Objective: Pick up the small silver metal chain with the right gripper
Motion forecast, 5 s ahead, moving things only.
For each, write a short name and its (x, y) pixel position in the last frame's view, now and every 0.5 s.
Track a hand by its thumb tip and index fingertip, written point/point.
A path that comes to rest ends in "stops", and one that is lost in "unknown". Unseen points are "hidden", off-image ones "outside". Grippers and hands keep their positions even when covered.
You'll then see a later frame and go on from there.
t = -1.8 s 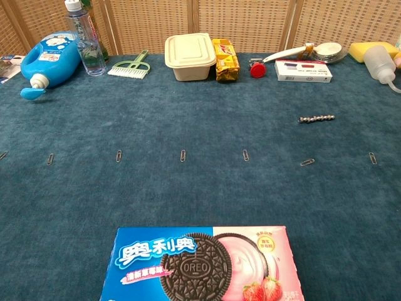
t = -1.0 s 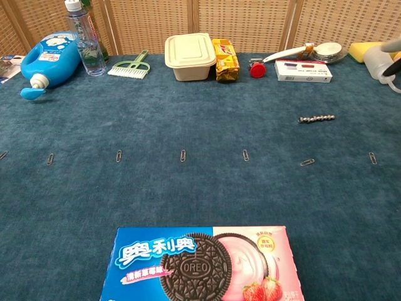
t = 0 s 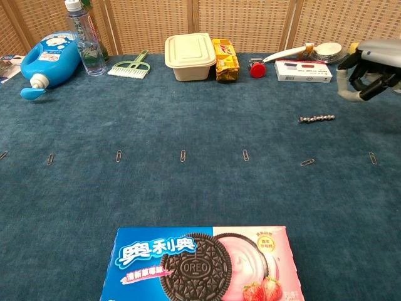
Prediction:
five-fingered robot hand: (340, 93)/(342, 92) (330, 97)/(328, 96) (331, 102)/(316, 88) (336, 107)/(313, 82) (340, 117)/(329, 107) (334, 117)/(328, 110) (331, 117)/(326, 111) (328, 119)/(324, 113) (326, 120)/(322, 114) (325, 121)/(323, 115) (325, 122)/(324, 116)

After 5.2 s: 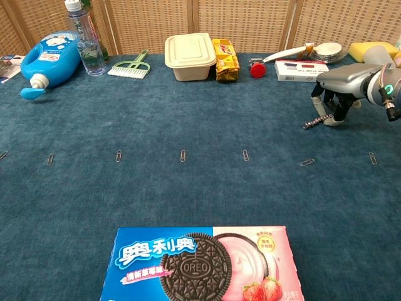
silver metal bead chain: (319, 121) (314, 116) (318, 102) (340, 93) (320, 106) (289, 123) (278, 136) (273, 142) (267, 136) (281, 119) (313, 107)
metal paper clip: (246, 155) (246, 155) (246, 155) (246, 155) (246, 155) (246, 155) (246, 155) (247, 154) (248, 150) (261, 132) (300, 117)
five-fingered robot hand: (325, 122)/(325, 117) (322, 117)/(323, 111) (327, 103)/(327, 97) (350, 95)/(351, 88) (330, 108)/(331, 101) (299, 123)/(300, 117) (287, 136)/(287, 130) (281, 142)/(282, 136) (276, 136)/(277, 129) (290, 119)/(292, 112) (319, 100)/(316, 86)

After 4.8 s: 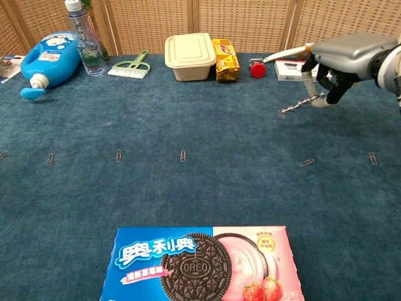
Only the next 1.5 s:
silver metal bead chain: (303, 103) (329, 113) (349, 120) (349, 120)
metal paper clip: (281, 114) (328, 123) (366, 129) (366, 129)
five-fingered robot hand: (313, 103)/(314, 97) (329, 95)/(319, 71) (350, 89)/(331, 49) (382, 89)/(365, 42)

